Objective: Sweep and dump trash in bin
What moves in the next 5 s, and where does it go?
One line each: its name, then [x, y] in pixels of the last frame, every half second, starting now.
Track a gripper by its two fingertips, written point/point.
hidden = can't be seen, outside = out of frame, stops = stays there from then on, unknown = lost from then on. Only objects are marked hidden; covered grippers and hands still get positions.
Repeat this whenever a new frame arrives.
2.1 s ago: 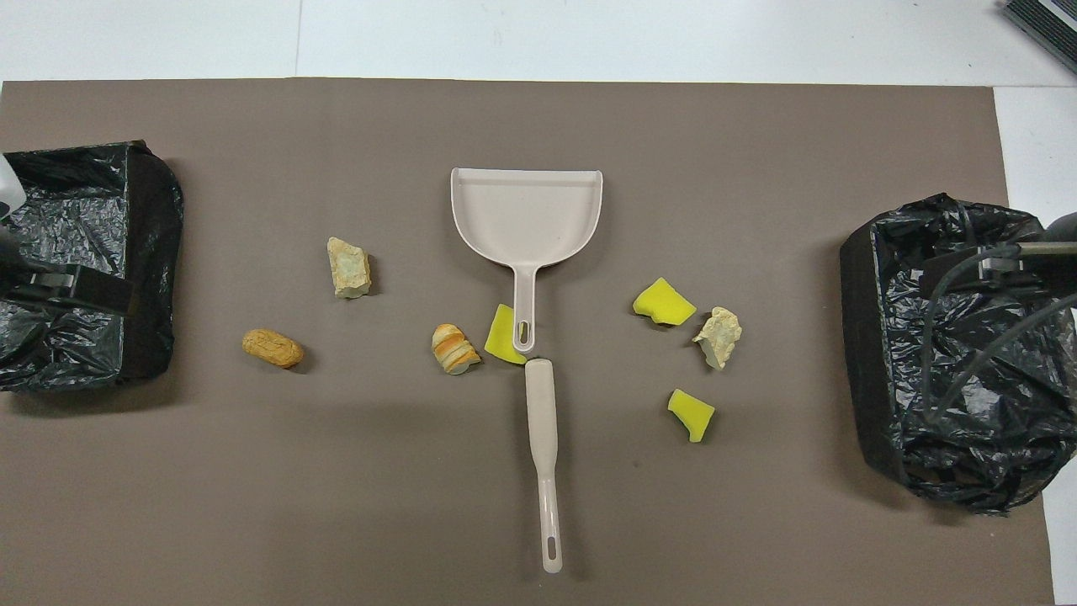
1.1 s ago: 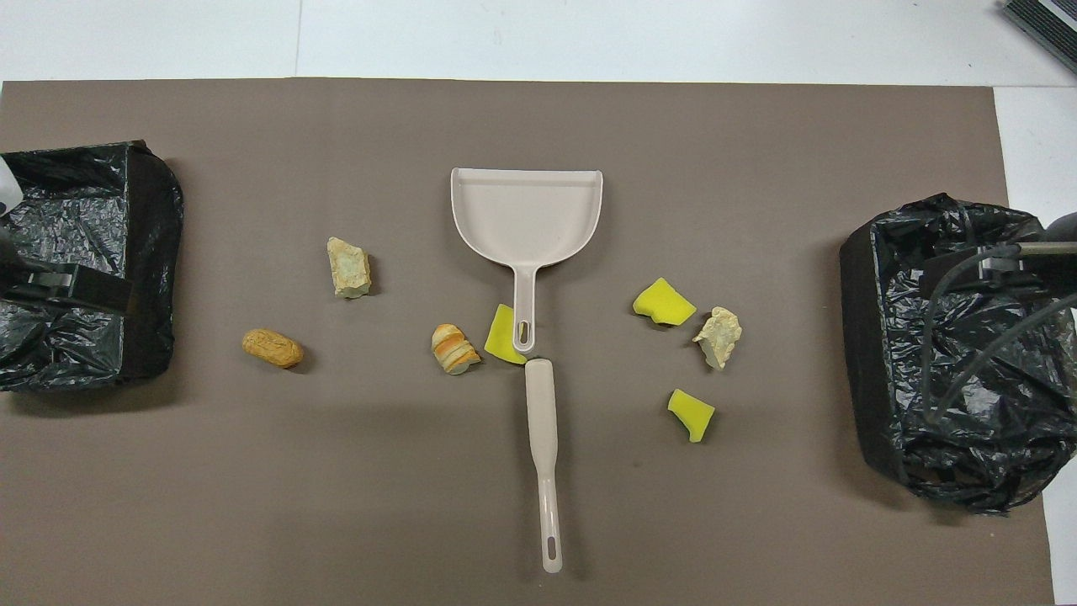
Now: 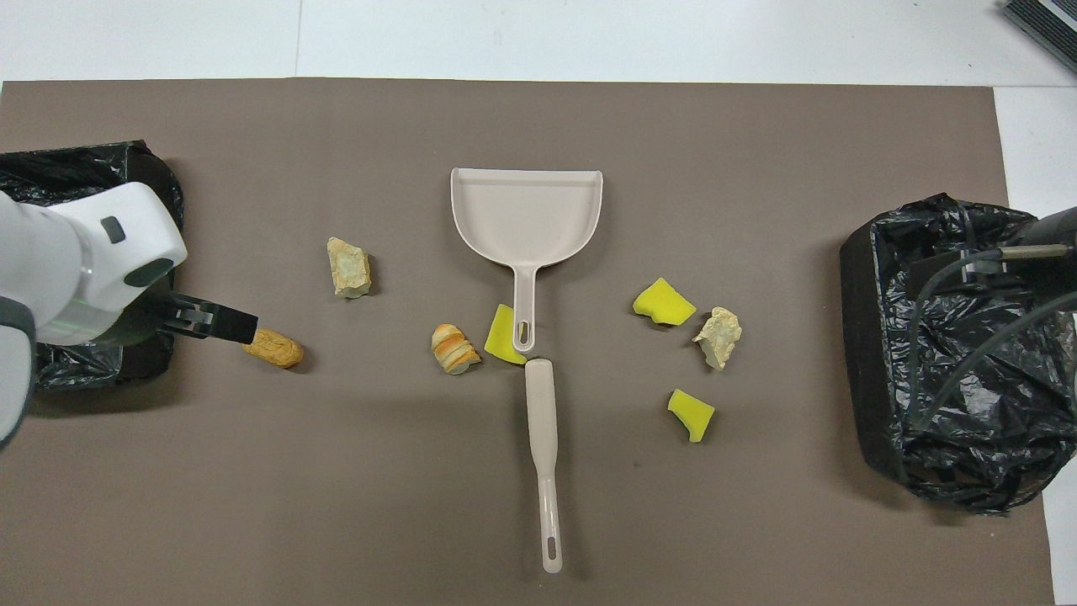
beige dustpan: [527, 227] [527, 227] [527, 227] [527, 227] [532, 226] [557, 219] [592, 211] [681, 197] [692, 247] [656, 300] [631, 340]
beige hand brush: [544, 454] [544, 454] [544, 454] [544, 454] [544, 454] [548, 452] [542, 451] [491, 463] [368, 377] [255, 326] [155, 299]
robot's left gripper: [241, 326]/[162, 312] [364, 376]/[296, 353] [487, 446]/[422, 422] [550, 493]/[488, 472] [577, 509]/[515, 491] [565, 503]/[528, 493] [548, 500]/[531, 496] [498, 511]/[479, 508] [386, 423]/[366, 425] [269, 366]/[248, 367] [165, 346]/[143, 347]
robot's right gripper: [1010, 290]/[917, 289] [821, 259]/[738, 243] [622, 261]/[555, 237] [547, 299]/[485, 282] [543, 299]/[495, 287] [538, 301]/[517, 296] [605, 278]/[582, 276] [750, 276]/[725, 286] [805, 284]/[792, 305] [752, 315]/[745, 338] [724, 347]/[721, 370]

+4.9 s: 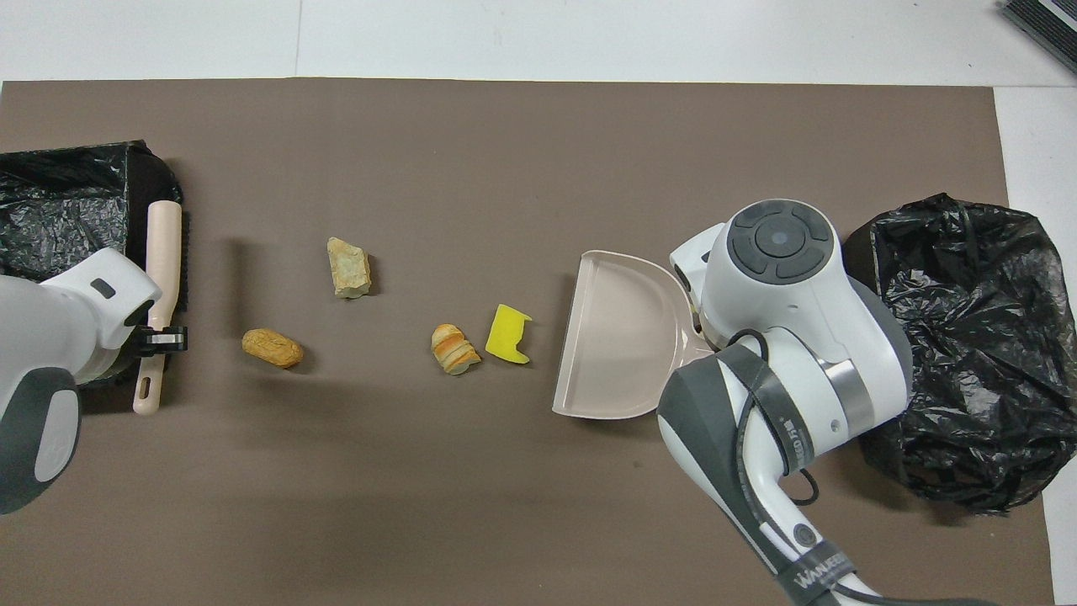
beige dustpan: [633, 338] [622, 350] [609, 363] [606, 362] stops
beige hand brush: [158, 298] [188, 309] [279, 327] [352, 336] [434, 348] [505, 383] [503, 390] [453, 380] [364, 376] [321, 438] [341, 460]
pale beige food chunk: [348, 268] [348, 268] [351, 268] [382, 270] [471, 283] [543, 305] [569, 332] [588, 381] stops
brown oval bread roll: [273, 348] [284, 347] [314, 348] [365, 370] hidden [352, 399] [352, 399] hidden [352, 399] [352, 399] [376, 390]
striped croissant piece: [454, 348] [454, 348] [454, 348] [455, 349] [471, 352] [540, 349] [563, 323] [571, 314] stops
yellow sponge piece: [507, 335] [507, 335] [507, 335] [507, 335] [510, 336] [549, 354] [546, 361] [520, 362] [517, 362] stops
robot's left gripper: [172, 341]/[151, 343] [212, 376]/[193, 380] [300, 361]/[282, 364] [377, 376]/[360, 378] [448, 385]/[431, 384] [528, 434]/[510, 431] [570, 441]/[550, 440] [490, 424]/[469, 427] [357, 412]/[337, 420] [354, 502]/[336, 512] [416, 478]/[398, 484]
robot's right gripper: [728, 342]/[723, 365] [709, 358]/[707, 381] [701, 356]/[700, 378] [697, 356]/[696, 378] [697, 356]/[695, 378] [698, 356]/[696, 378] [697, 356]/[695, 378] [696, 357]/[694, 379] [698, 357]/[695, 379] [697, 351]/[695, 373] [688, 351]/[685, 372]

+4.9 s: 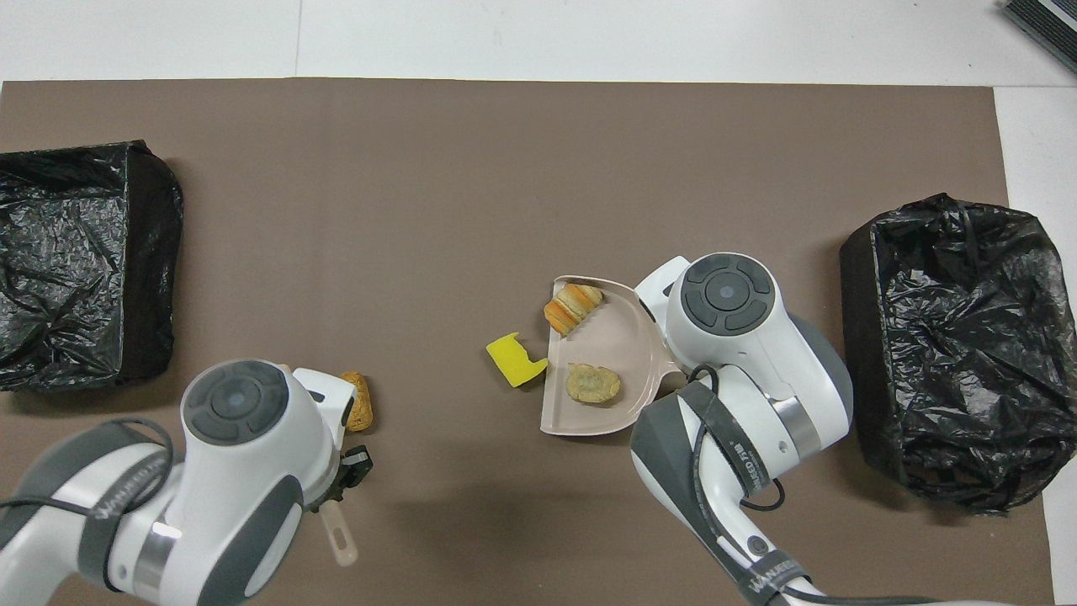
beige hand brush: [315, 470] [433, 428] [518, 447] [535, 459] [482, 425] [467, 406] [524, 414] [558, 416] [548, 410] [553, 406] [566, 408]
pale beige food chunk: [591, 384] [582, 379] [584, 379] [584, 380] [584, 380] [584, 380] [603, 367] [621, 353] stops
brown oval bread roll: [352, 399] [461, 359] [540, 381] [528, 391] [522, 394] [524, 394] [564, 396] [599, 397] stops
yellow sponge piece: [515, 359] [505, 354] [548, 342] [517, 349] [505, 352] [507, 351] [539, 354] [567, 357] [565, 358] stops
robot's left gripper: [403, 486]/[385, 494] [450, 463]/[433, 465] [534, 491]/[515, 490] [576, 515]/[556, 512] [493, 458]/[474, 462] [469, 446]/[452, 450] [540, 449]/[522, 450] [575, 461]/[557, 460] [565, 452]/[547, 452] [569, 450]/[549, 449] [576, 449]/[557, 450]

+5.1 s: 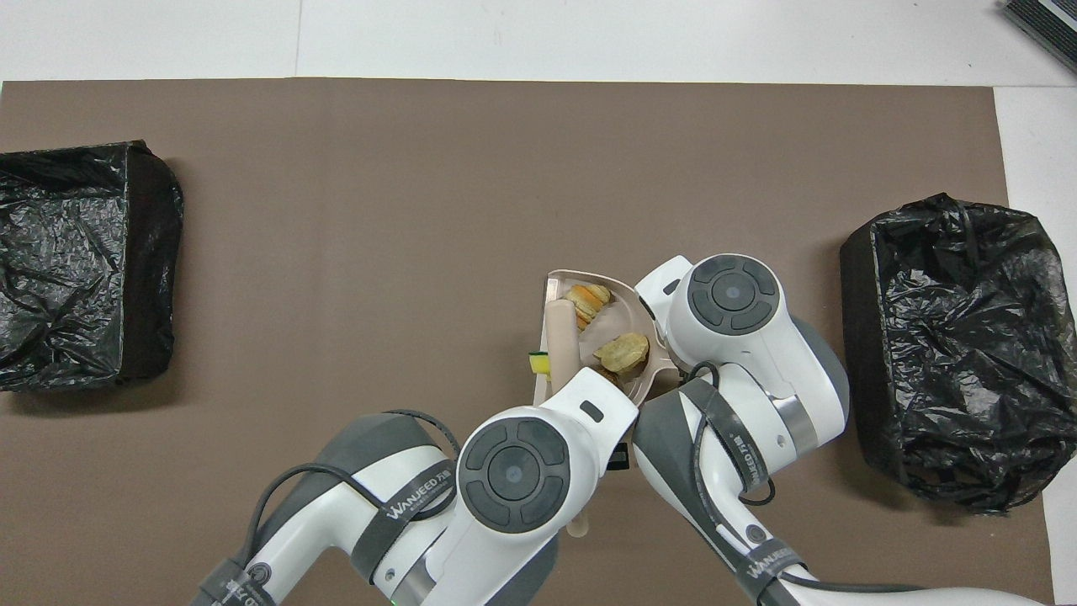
beige dustpan: [601, 350] [611, 344] [619, 332] [671, 279] [829, 274] [992, 296] [1060, 309] [1057, 310] [1074, 328] [1075, 336] [864, 255]
beige hand brush: [569, 409] [577, 411] [482, 390] [497, 441] [522, 497] [526, 521] stops
pale beige food chunk: [623, 352] [633, 347] [641, 334] [691, 286] [847, 282] [1009, 298] [1050, 304] [979, 299] [949, 312] stops
brown oval bread roll: [599, 392] [609, 386] [611, 377] [663, 330] [821, 331] [988, 352] [1032, 359] [945, 353] [907, 352] stops
striped croissant piece: [582, 306] [592, 301] [597, 288] [649, 232] [802, 229] [959, 249] [1012, 264] [959, 261] [917, 261] stops
yellow sponge piece: [557, 359] [562, 339] [570, 324] [619, 271] [779, 272] [943, 301] [989, 316] [926, 306] [908, 312] stops
robot's left gripper: [582, 451]/[562, 453] [576, 447]/[555, 451] [502, 426]/[483, 432] [514, 476]/[494, 480] [549, 556]/[531, 559] [549, 564]/[531, 568] [543, 564]/[525, 567] [539, 510]/[475, 525] [431, 427]/[358, 436] [321, 363]/[245, 367] [209, 323]/[129, 321]
robot's right gripper: [689, 351]/[687, 372] [701, 346]/[698, 367] [710, 335]/[708, 356] [761, 286]/[758, 309] [920, 269]/[919, 292] outside outside outside outside outside [944, 255]/[934, 283]

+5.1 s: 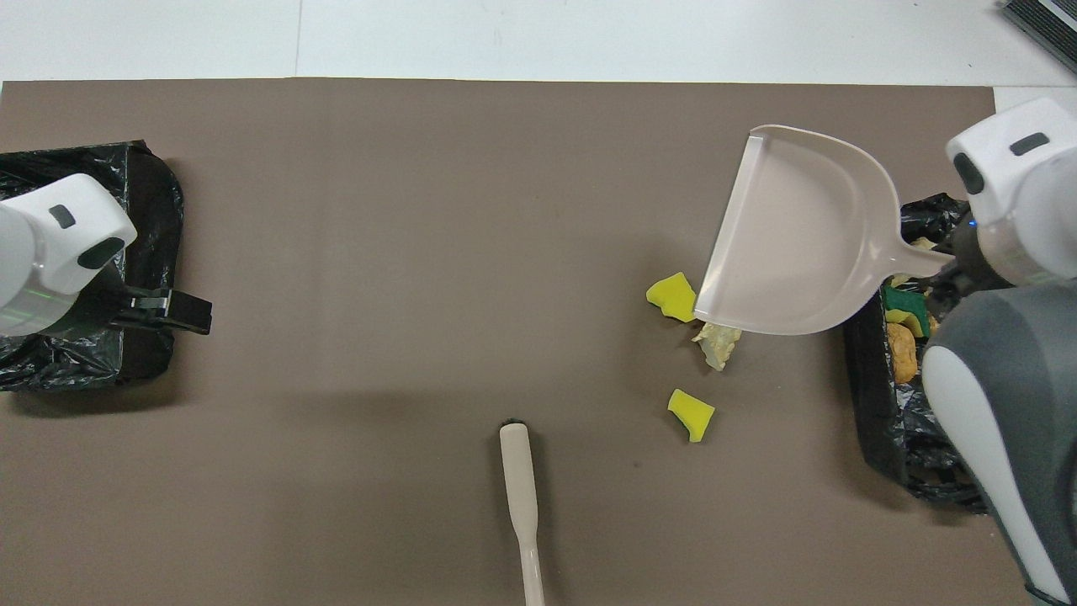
beige dustpan: [808, 234] [727, 226] [567, 212] [531, 229] [512, 248] [513, 258] stops
robot's left gripper: [194, 320]/[111, 317] [144, 308]/[50, 306] [130, 309]/[35, 308] [126, 309]/[30, 309] [116, 308]/[21, 310] [117, 308]/[21, 310] [126, 317]/[31, 317] [119, 311]/[23, 311] [136, 298]/[43, 298] [156, 276]/[67, 275] [162, 275]/[73, 273]
robot's right gripper: [906, 259]/[894, 286] [736, 278]/[716, 294] [595, 292]/[573, 298] [530, 320]/[508, 323] [537, 327]/[515, 329] [556, 322]/[495, 329] [602, 283]/[534, 289] [643, 339]/[566, 347] [585, 515]/[511, 523] [571, 569]/[505, 580] [552, 582]/[521, 588]

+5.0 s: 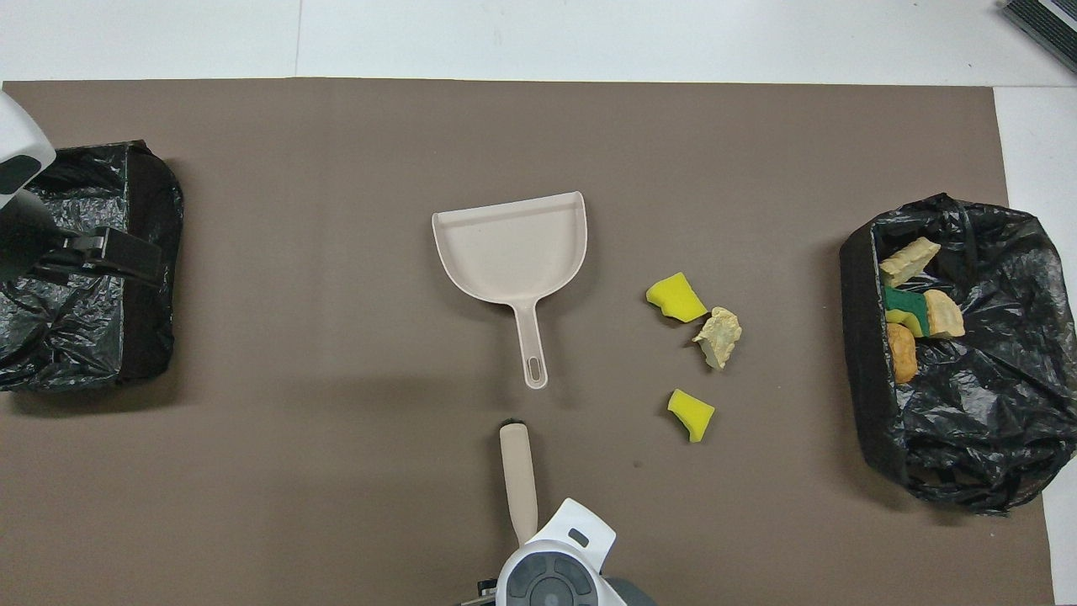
beige dustpan: [513, 258] [513, 258] [513, 258] [513, 258] [513, 258] [513, 258] [513, 258] [505, 255] [480, 258] [464, 284] [475, 306]
beige hand brush: [523, 517] [518, 517] [578, 498] [735, 428] [802, 379] [776, 372] [765, 371] [776, 367] stops
robot's left gripper: [162, 275]/[74, 273] [187, 284]/[101, 279] [195, 293]/[110, 288] [246, 290]/[166, 284] [423, 302]/[353, 303] [566, 346]/[504, 353] [567, 343]/[511, 353] [544, 346]/[523, 349] [439, 329]/[420, 320] [367, 343]/[357, 326] [412, 369]/[408, 348]
robot's right gripper: [550, 584]/[522, 589] [534, 585]/[516, 587] [585, 578]/[565, 577] [763, 509]/[741, 510] [858, 424]/[839, 430] [812, 425]/[794, 431] [804, 429]/[786, 434] [820, 425]/[801, 430] stops

